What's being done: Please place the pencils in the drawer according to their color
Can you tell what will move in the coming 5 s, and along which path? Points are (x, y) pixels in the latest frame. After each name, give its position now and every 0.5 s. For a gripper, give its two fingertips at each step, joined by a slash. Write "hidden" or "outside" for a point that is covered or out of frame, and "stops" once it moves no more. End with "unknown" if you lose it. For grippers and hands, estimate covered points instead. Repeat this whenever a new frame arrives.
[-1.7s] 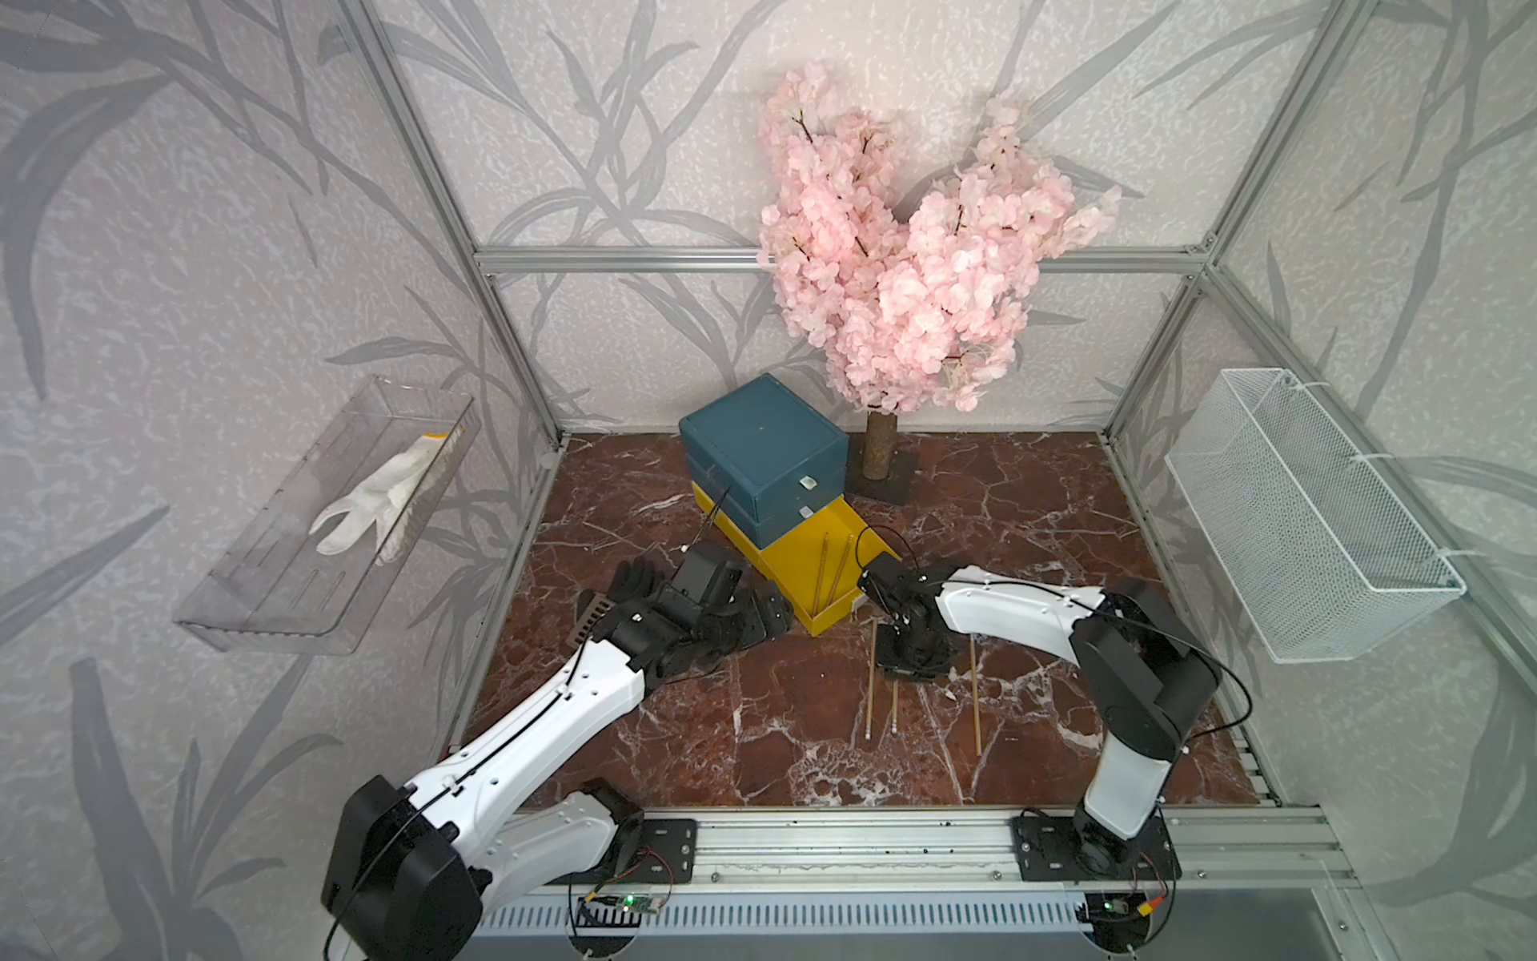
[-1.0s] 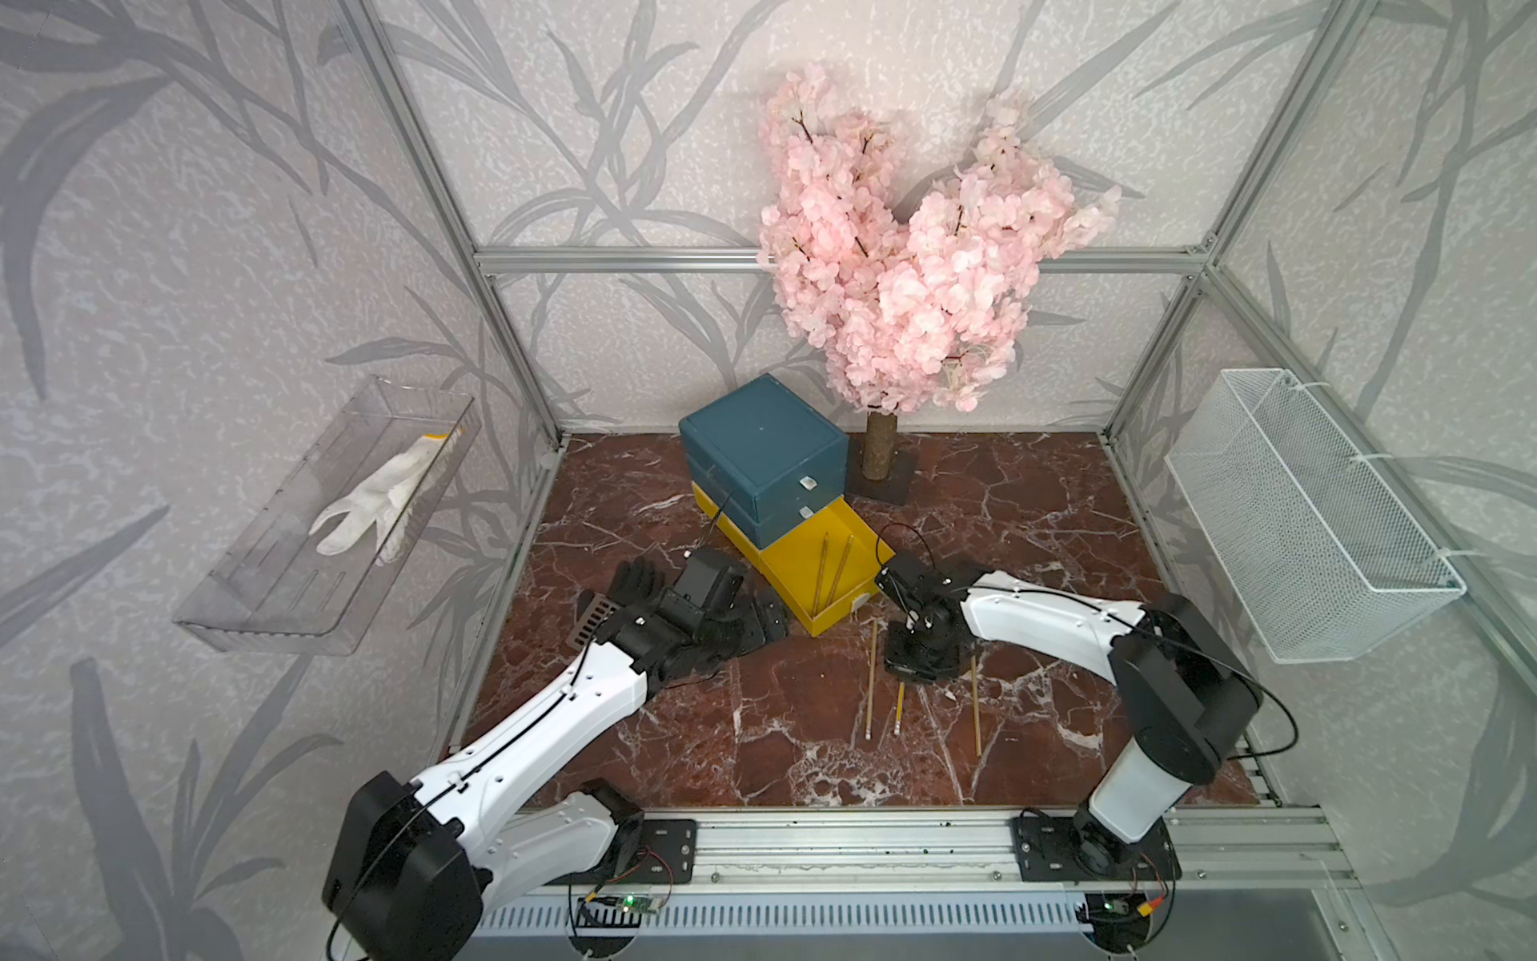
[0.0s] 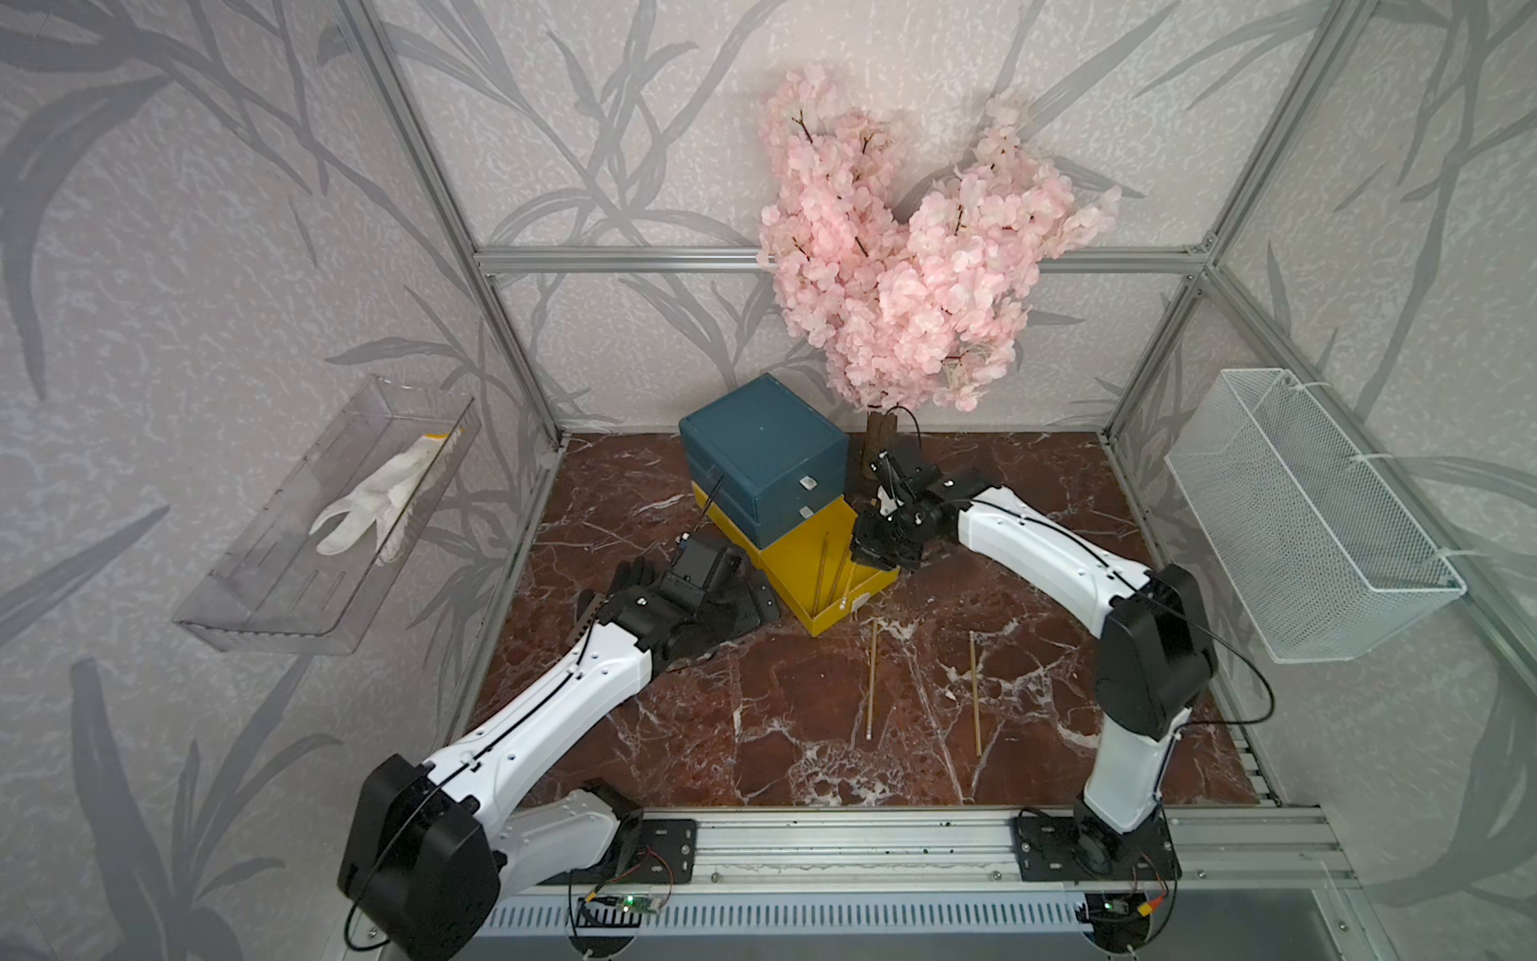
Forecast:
yellow pencil: (872, 682) (872, 682) (872, 682) (872, 682) (872, 682) (872, 682) (872, 683) (877, 687) (881, 669) (864, 590) (837, 563)
robot's right gripper: (854, 558)/(857, 559) (832, 548)/(835, 550) (816, 559)/(838, 567) (845, 558)/(868, 566) (870, 645)/(896, 649) (868, 665)/(894, 668) (866, 678)/(882, 678) (873, 681)/(876, 681) (884, 667)/(888, 668) (862, 560)/(865, 562) (836, 552)/(839, 554)

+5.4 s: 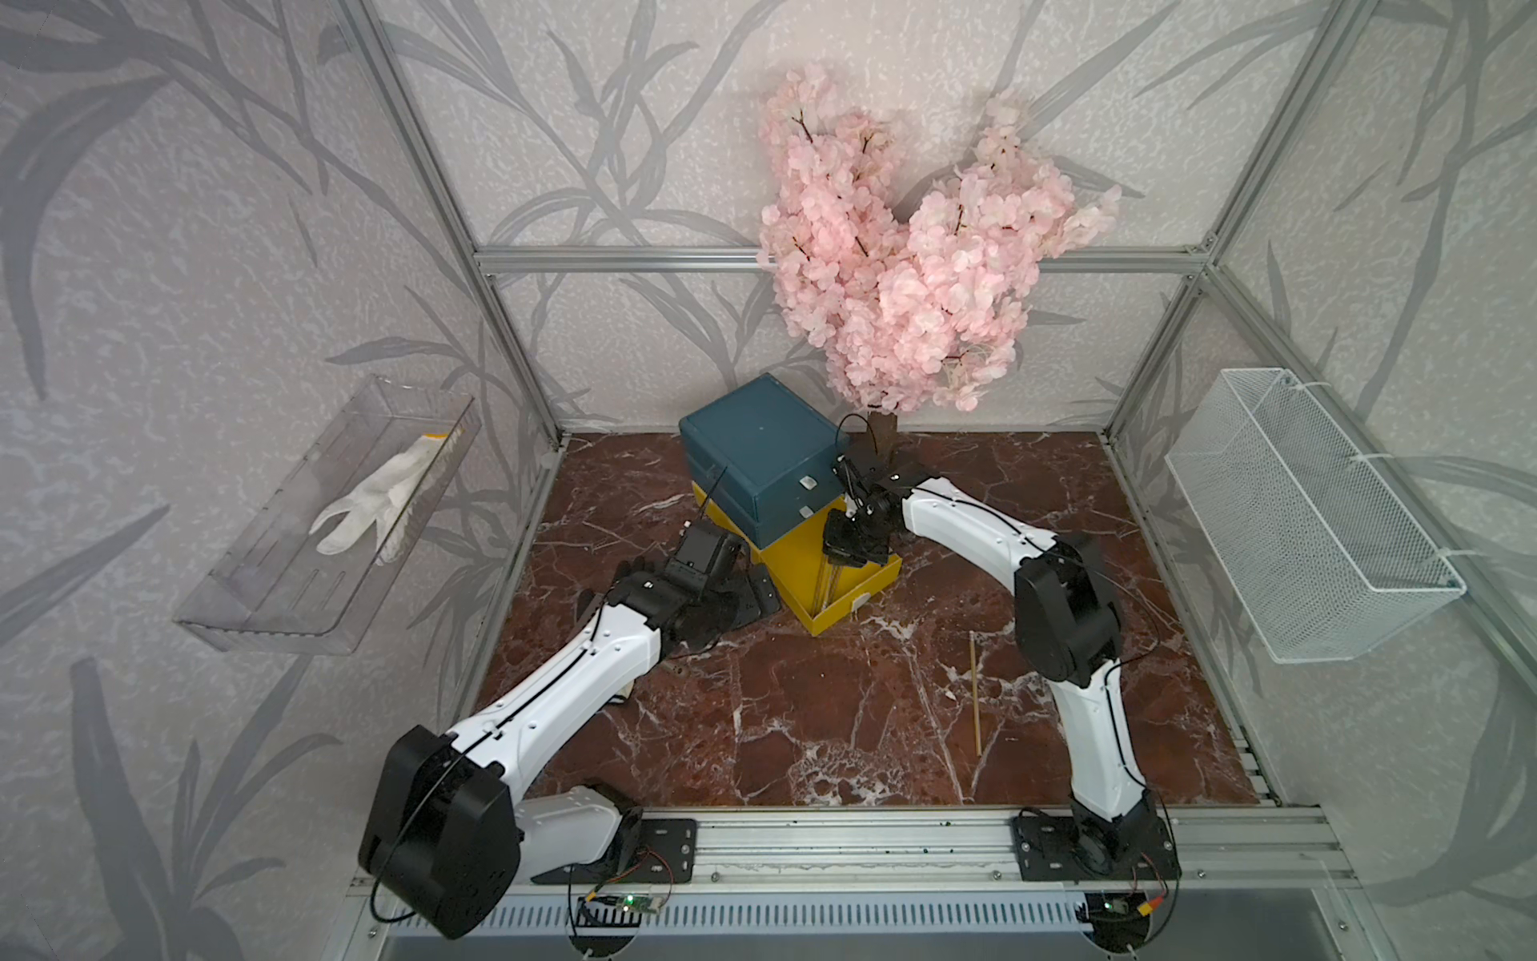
yellow pencil: (975, 692) (975, 692) (975, 692) (975, 692) (975, 692) (975, 692) (975, 692) (976, 692) (974, 693) (954, 673) (924, 601)
robot's right gripper: (830, 559)/(833, 560) (820, 561)/(837, 566) (825, 554)/(845, 559) (866, 571)/(889, 577) (919, 626)/(949, 633) (953, 656)/(983, 665) (959, 684)/(987, 692) (971, 690)/(983, 693) (973, 689)/(978, 690) (953, 659)/(957, 661) (924, 588)/(927, 590)

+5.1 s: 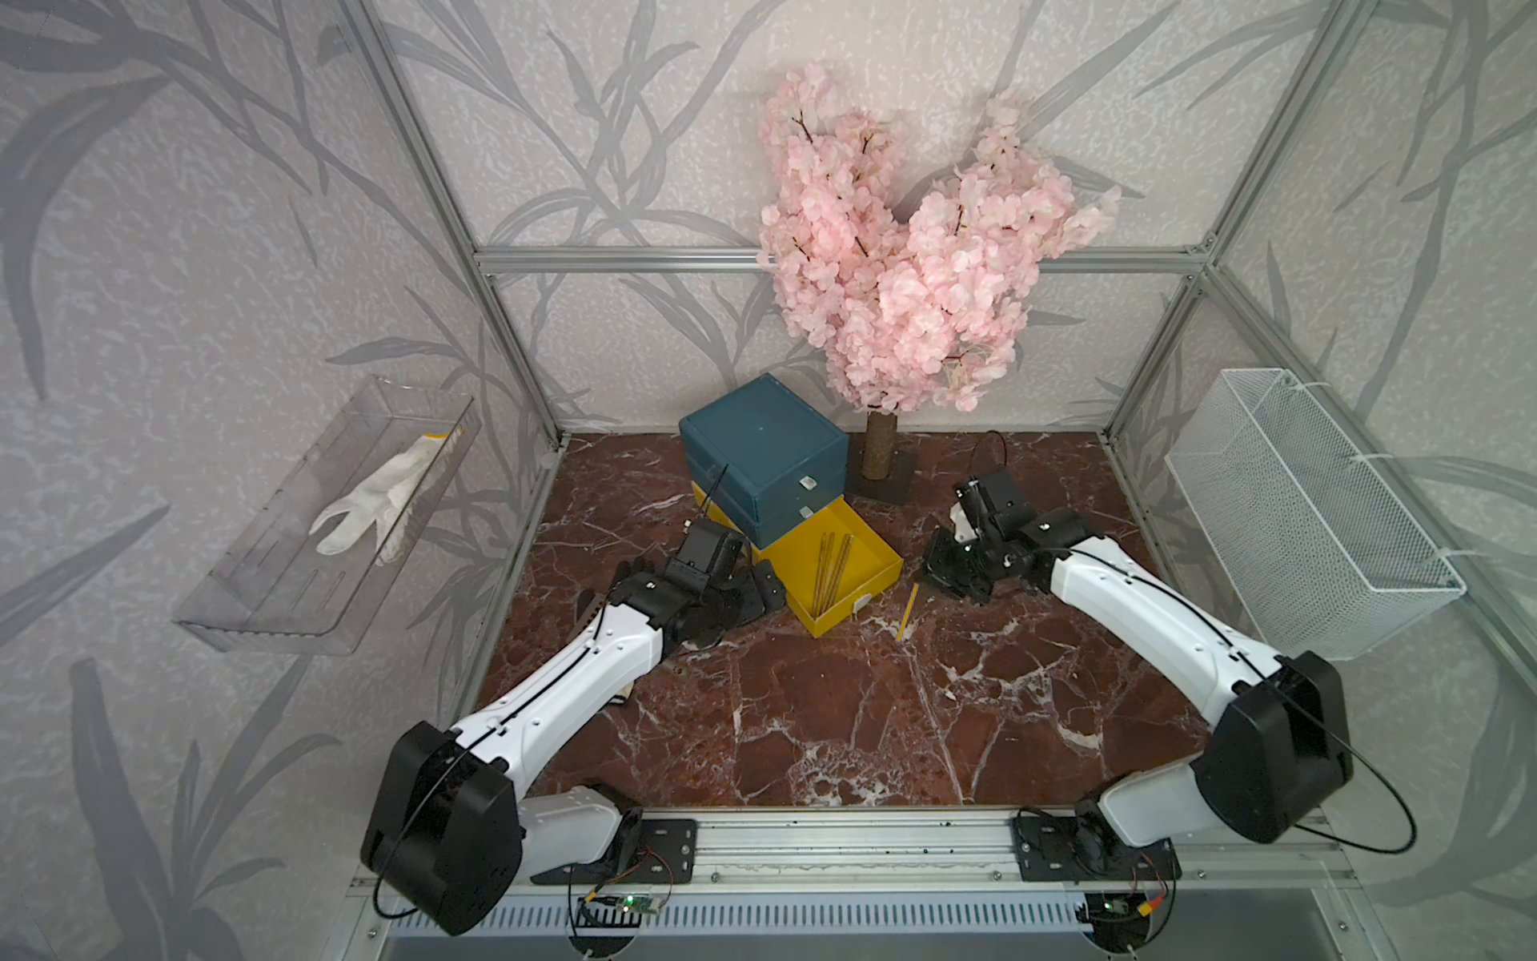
yellow pencil: (917, 586) (866, 562) (841, 562) (836, 569) (831, 574) (831, 574) (831, 574) (831, 574) (831, 574) (827, 570) hidden
yellow drawer: (821, 562) (821, 562) (821, 562) (821, 562) (821, 562) (821, 562) (821, 562) (821, 562) (821, 562) (816, 556) (789, 529)
robot's left gripper: (729, 617)/(783, 589) (729, 617)/(783, 589) (729, 614)/(783, 586) (729, 615)/(783, 586) (728, 615)/(783, 587) (727, 615)/(782, 587) (713, 587)/(770, 559) (674, 533)/(730, 500) (663, 472)/(714, 437) (682, 471)/(730, 437) (690, 471)/(736, 438)
robot's right gripper: (917, 578)/(920, 580) (866, 537)/(870, 540) (844, 540)/(848, 542) (827, 556)/(830, 558) (815, 566)/(837, 572) (814, 544)/(838, 551) (843, 560)/(869, 570) (882, 603)/(904, 622) (886, 606)/(891, 613) (869, 602)/(871, 604) (826, 561)/(827, 563)

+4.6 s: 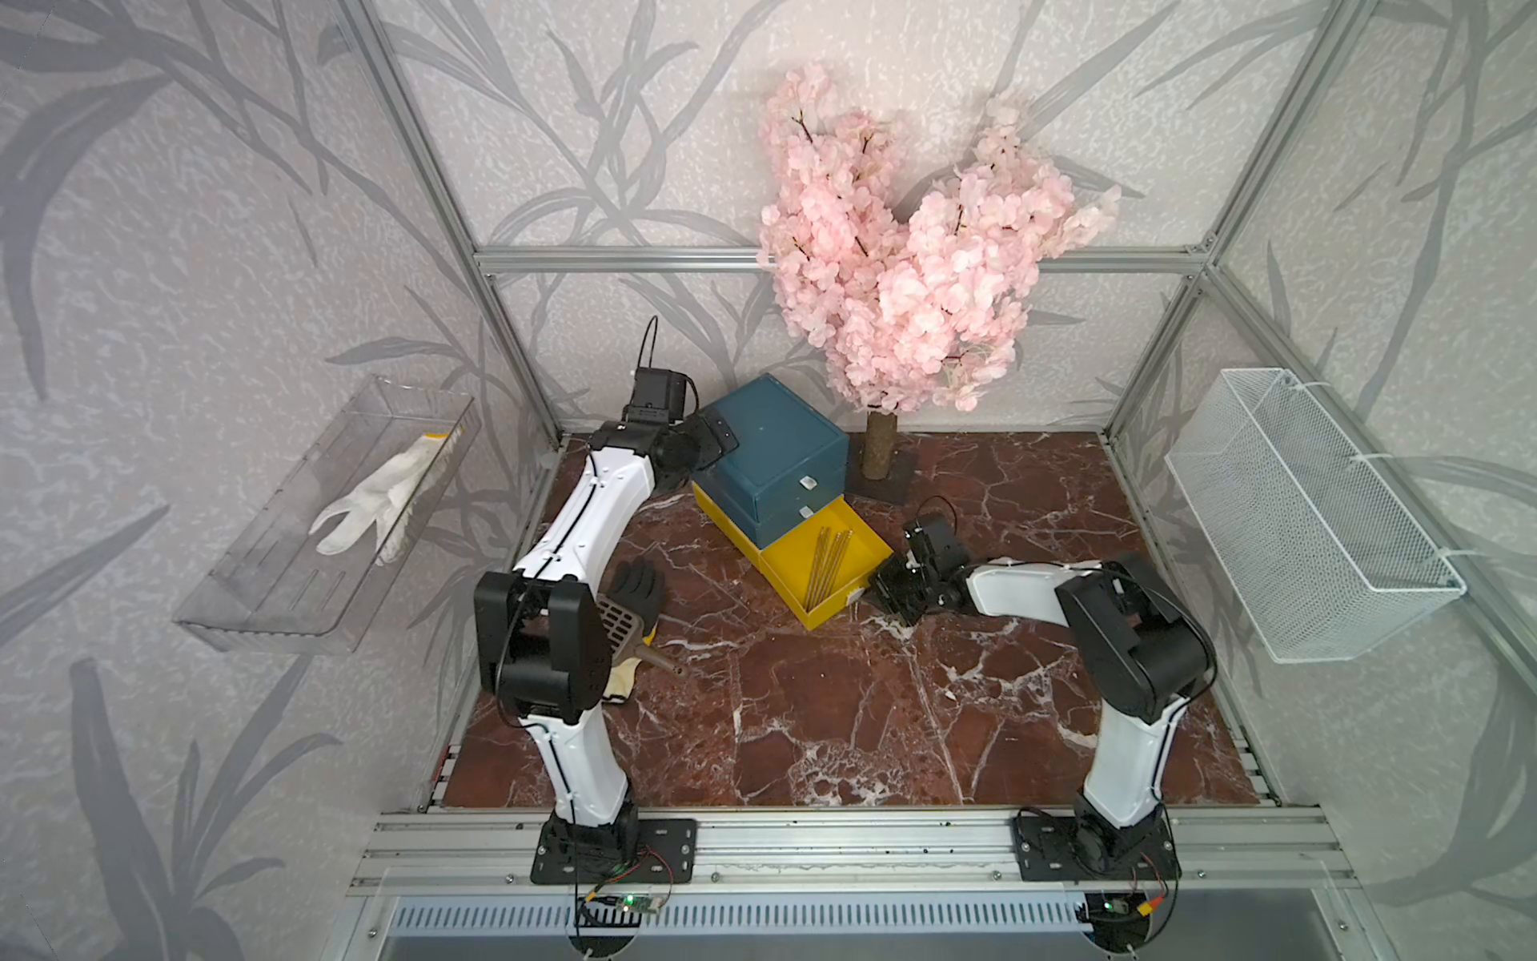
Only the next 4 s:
yellow drawer: (814, 555) (783, 522) (771, 509) stops
robot's left gripper: (684, 471)/(731, 437) (692, 471)/(738, 439) (695, 472)/(740, 440) (673, 447)/(727, 419) (582, 480)/(654, 462) (565, 525)/(634, 511) (588, 579)/(649, 566) (601, 568)/(661, 558) (598, 567)/(658, 556)
robot's right gripper: (862, 595)/(863, 596) (818, 554)/(819, 555) (802, 545)/(804, 551) (858, 543)/(871, 565) (1001, 502)/(1047, 533) (1062, 546)/(1123, 572) (1055, 563)/(1113, 584) (1023, 556)/(1080, 565) (1022, 552)/(1079, 560)

